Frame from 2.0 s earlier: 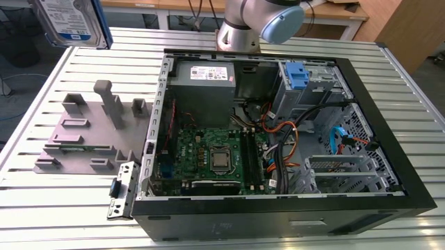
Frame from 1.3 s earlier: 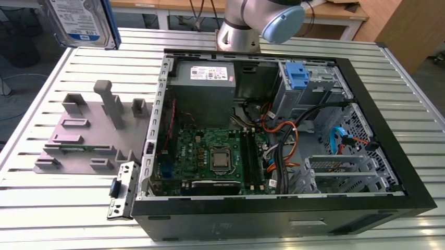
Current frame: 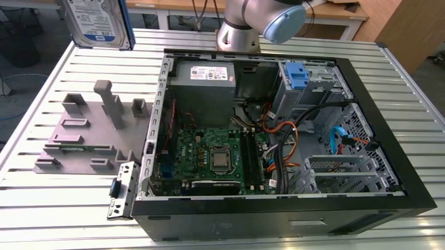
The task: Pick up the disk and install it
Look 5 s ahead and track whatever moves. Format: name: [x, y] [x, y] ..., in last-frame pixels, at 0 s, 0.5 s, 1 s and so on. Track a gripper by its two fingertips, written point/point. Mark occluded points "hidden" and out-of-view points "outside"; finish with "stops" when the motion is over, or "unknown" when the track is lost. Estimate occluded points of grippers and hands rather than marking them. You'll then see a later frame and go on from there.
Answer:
hard disk in blue caddy: [97, 9] [104, 10] [109, 10] [113, 10] [116, 10] [120, 10] [126, 11] [132, 11] [139, 11] [147, 11] [159, 11]

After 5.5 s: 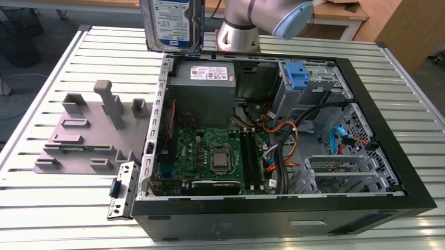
hard disk in blue caddy: [172, 12] [183, 12] [193, 12] [204, 13] [215, 14] [226, 15] [236, 16] [245, 17] [249, 19] [251, 19] [252, 22]

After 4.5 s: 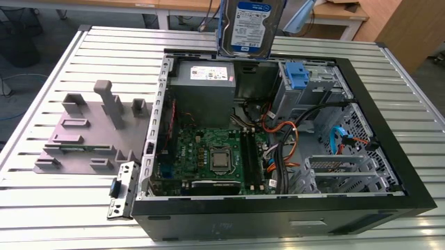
hard disk in blue caddy: [251, 19] [252, 22] [253, 24] [254, 26] [255, 28] [256, 31] [257, 34] [258, 37] [260, 40] [261, 43] [262, 47]
black two-finger gripper: outside outside [259, 4]/[257, 0] [260, 7]/[258, 1] [261, 9]/[259, 4] [262, 12]/[260, 6] [263, 16]/[261, 10] [265, 19]/[263, 13] [266, 23]/[264, 16] [268, 26]/[265, 19] [270, 30]/[267, 23]

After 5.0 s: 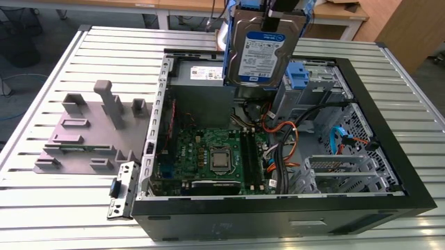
hard disk in blue caddy: [262, 47] [264, 50] [265, 53] [267, 56] [269, 60] [270, 63] [272, 67] [274, 72] [275, 76] [276, 80] [278, 85]
black two-finger gripper: [270, 30]/[267, 23] [271, 33]/[268, 26] [273, 37]/[270, 29] [274, 40]/[272, 32] [276, 45]/[274, 37] [279, 48]/[276, 40] [280, 53]/[278, 44] [282, 57]/[279, 49] [284, 62]/[281, 53] [285, 66]/[282, 57] [287, 72]/[284, 62]

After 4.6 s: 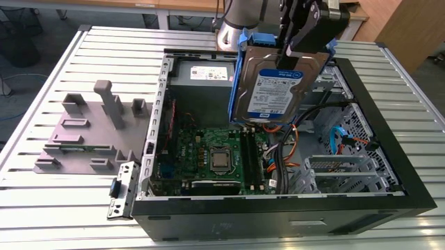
hard disk in blue caddy: [277, 81] [278, 86] [280, 90] [281, 94] [282, 97] [283, 100] [288, 101] [293, 101] [298, 101] [302, 103] [303, 106]
black two-finger gripper: [286, 67]/[282, 58] [288, 73]/[284, 64] [289, 78]/[286, 69] [291, 82]/[287, 72] [292, 86]/[288, 76] [293, 90]/[290, 79] [298, 91]/[295, 80] [305, 91]/[300, 81] [311, 92]/[306, 81] [315, 94]/[310, 83] [317, 97]/[312, 87]

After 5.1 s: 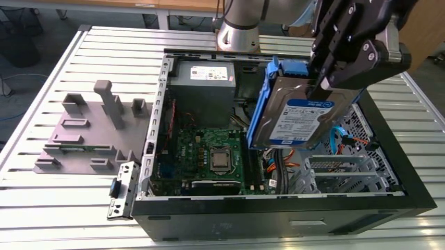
hard disk in blue caddy: [304, 107] [307, 112] [310, 116] [313, 121] [318, 124] [329, 125] [339, 126] [349, 127] [359, 127] [367, 128] [375, 129]
black two-finger gripper: [318, 98]/[313, 87] [321, 103]/[316, 92] [325, 108]/[320, 97] [329, 114]/[323, 102] [336, 117]/[330, 105] [348, 118]/[341, 106] [360, 119]/[353, 107] [372, 120]/[364, 108] [383, 121]/[375, 109] [393, 123]/[384, 111] [403, 124]/[393, 113]

